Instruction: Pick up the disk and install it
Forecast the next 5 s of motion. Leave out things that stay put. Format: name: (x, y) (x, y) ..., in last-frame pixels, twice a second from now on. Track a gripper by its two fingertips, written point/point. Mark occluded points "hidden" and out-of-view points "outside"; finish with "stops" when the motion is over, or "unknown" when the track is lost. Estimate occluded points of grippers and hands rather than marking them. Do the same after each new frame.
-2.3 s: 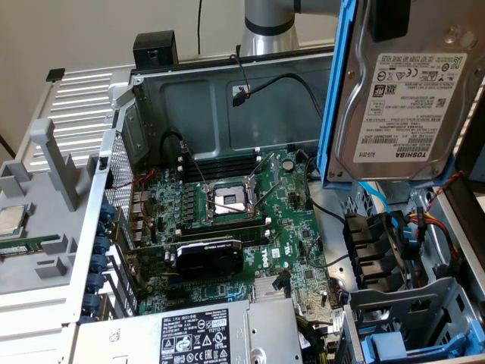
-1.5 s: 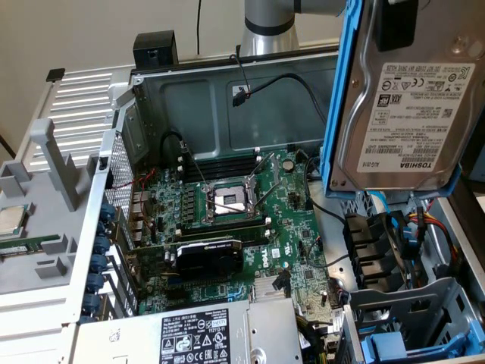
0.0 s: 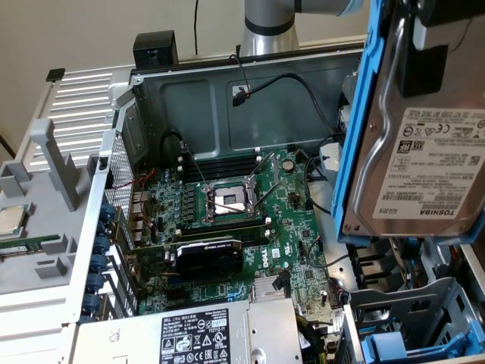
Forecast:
hard disk in blue caddy: (433, 126) (447, 150) (457, 169) (464, 186) (467, 193) (471, 201) (474, 202) (476, 200) (479, 199) (481, 198) (483, 196)
black robot gripper: (421, 93)/(418, 75) (440, 121)/(436, 102) (453, 143)/(448, 124) (462, 163)/(456, 143) (467, 172)/(461, 151) (472, 181)/(466, 160) (476, 182)/(471, 161) (479, 180)/(476, 160) (483, 179)/(481, 158) (483, 178)/(483, 157) (483, 176)/(483, 156)

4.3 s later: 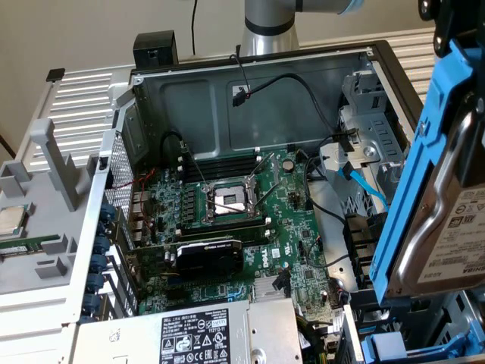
hard disk in blue caddy: (480, 199) (482, 197) (483, 195) (482, 203) (480, 213) (476, 223) (473, 229) (471, 233) (469, 235) (467, 236) (465, 237)
black robot gripper: (483, 178)/(483, 158) (483, 177)/(483, 156) (483, 175)/(483, 155) (483, 189)/(483, 168) (483, 205)/(477, 184) (477, 218)/(470, 198) (473, 227)/(466, 207) (469, 234)/(461, 213) (465, 236)/(458, 215) (462, 237)/(455, 217) (460, 238)/(453, 218)

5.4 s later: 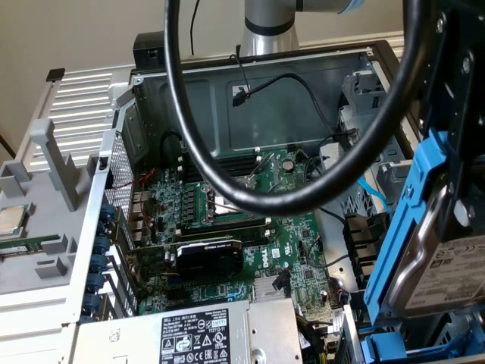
hard disk in blue caddy: (463, 237) (461, 236) (459, 235) (457, 233) (454, 231) (451, 229) (448, 226) (445, 228) (442, 231) stops
black robot gripper: (458, 239)/(451, 218) (456, 237)/(449, 216) (454, 235)/(448, 215) (453, 233)/(446, 213) (450, 229)/(443, 209) (447, 225)/(441, 205) (445, 221)/(438, 200) (442, 223)/(436, 203) (440, 227)/(434, 207) stops

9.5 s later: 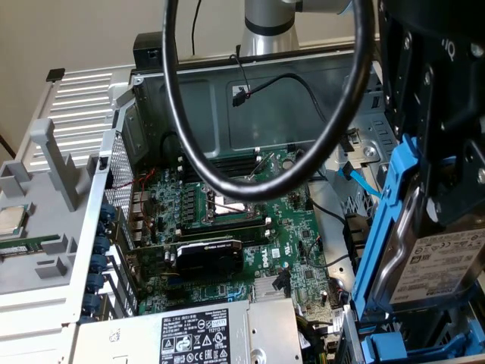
black robot gripper: (434, 235)/(428, 215) (435, 236)/(429, 215) (435, 237)/(429, 216) (434, 238)/(428, 218) (434, 239)/(428, 219) (434, 240)/(428, 219) (434, 241)/(428, 220) (433, 242)/(427, 221) (432, 243)/(426, 223) stops

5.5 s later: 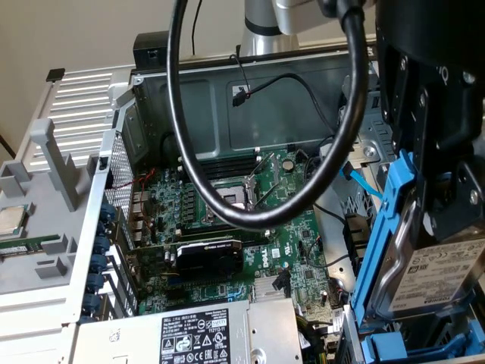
black robot gripper: (430, 246)/(424, 226) (430, 248)/(424, 227) (430, 249)/(423, 229) (429, 250)/(423, 229) (429, 250)/(423, 230) (428, 252)/(422, 231) (426, 252)/(420, 232) (424, 253)/(418, 232) stops

